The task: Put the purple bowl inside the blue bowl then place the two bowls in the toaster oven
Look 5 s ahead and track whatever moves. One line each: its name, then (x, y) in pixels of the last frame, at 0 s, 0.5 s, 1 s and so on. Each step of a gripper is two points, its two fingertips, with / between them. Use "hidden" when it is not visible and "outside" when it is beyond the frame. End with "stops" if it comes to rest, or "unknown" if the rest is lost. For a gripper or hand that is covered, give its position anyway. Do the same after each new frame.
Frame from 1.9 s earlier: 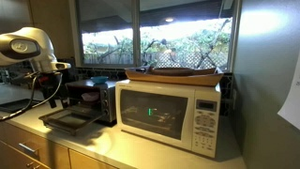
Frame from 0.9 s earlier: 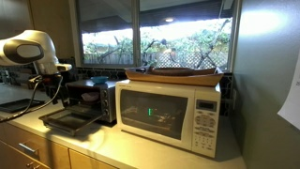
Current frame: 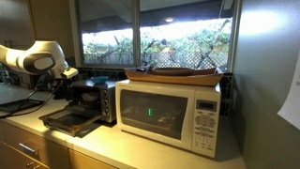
purple bowl: (90, 97) (90, 97) (90, 97) (90, 97) (90, 97) (90, 97) (90, 97) (90, 97) (90, 96) (84, 98) (71, 100)
gripper: (73, 104)/(73, 97) (74, 104)/(75, 96) (75, 103)/(76, 94) (75, 101)/(76, 92) (75, 103)/(77, 94) (79, 104)/(81, 94) (81, 105)/(85, 95) (83, 105)/(86, 99) (87, 101)/(87, 100) (82, 104)/(82, 104) (66, 107)/(66, 107)

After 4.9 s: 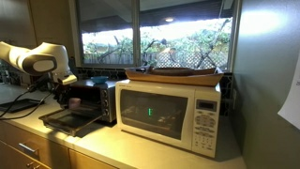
purple bowl: (71, 102) (67, 88) (73, 72) (90, 69) (97, 72) (98, 76) (99, 78) (99, 78) (93, 78) (85, 77) (68, 81)
blue bowl: (99, 80) (99, 80) (99, 80) (99, 80) (99, 80) (99, 80) (99, 80) (99, 80) (93, 79) (85, 79) (68, 83)
gripper: (68, 109)/(68, 108) (64, 94)/(64, 93) (73, 76)/(73, 76) (92, 72)/(92, 72) (100, 75)/(100, 75) (100, 76)/(100, 76) (100, 78)/(100, 75) (101, 82)/(101, 79) (99, 81)/(99, 81) (86, 81)/(86, 81) (70, 85)/(70, 84)

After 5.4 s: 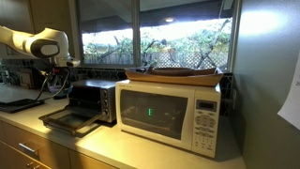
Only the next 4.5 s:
purple bowl: (60, 89) (69, 93) (79, 93) (84, 94) (86, 95) stops
blue bowl: (60, 90) (69, 95) (79, 95) (84, 95) (86, 96) stops
gripper: (66, 93)/(66, 92) (72, 99)/(71, 98) (78, 99)/(78, 98) (82, 99)/(82, 99) (84, 100)/(85, 99) (82, 104)/(85, 97) (84, 100)/(84, 91) (85, 96)/(81, 88) (77, 93)/(69, 86) (70, 87)/(61, 82)

